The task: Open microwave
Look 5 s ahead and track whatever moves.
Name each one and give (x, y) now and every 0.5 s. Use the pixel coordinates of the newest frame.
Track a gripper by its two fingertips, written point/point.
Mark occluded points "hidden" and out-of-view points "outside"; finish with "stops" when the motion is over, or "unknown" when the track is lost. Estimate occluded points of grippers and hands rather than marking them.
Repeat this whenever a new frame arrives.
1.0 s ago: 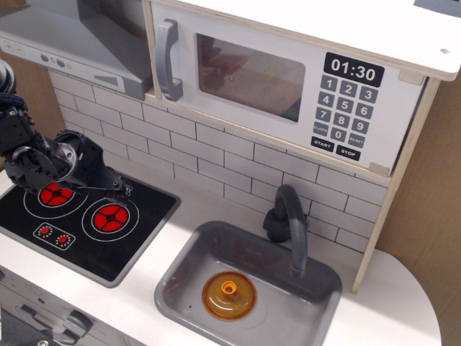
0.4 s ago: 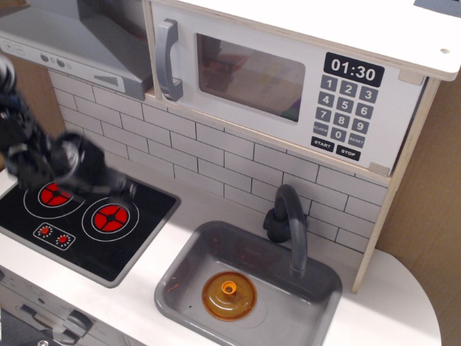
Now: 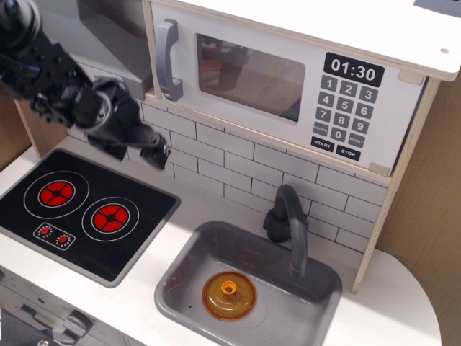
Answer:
white microwave door: (278, 87) (278, 87) (278, 87) (278, 87) (278, 87) (274, 92) (268, 99) (268, 99) (268, 99) (266, 102) (264, 106)
black robot gripper: (160, 167)/(120, 157) (170, 137)/(129, 129) (179, 107)/(139, 99) (179, 90)/(152, 86) (175, 84)/(158, 81) (162, 108)/(139, 105) (139, 147)/(106, 143) (102, 145)/(61, 145) (95, 112)/(51, 118) (131, 113)/(88, 120) (162, 121)/(120, 129)

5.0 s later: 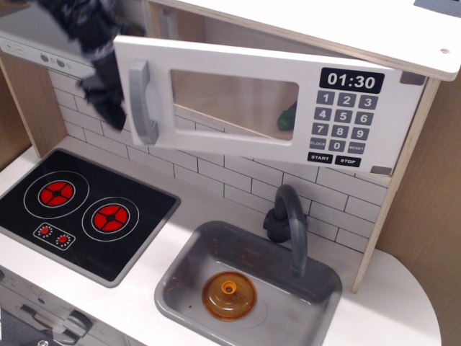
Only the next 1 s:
white microwave door: (264, 106) (263, 147) (275, 181)
black robot gripper: (162, 121)/(120, 129) (166, 193)/(121, 195) (196, 225)/(151, 229)

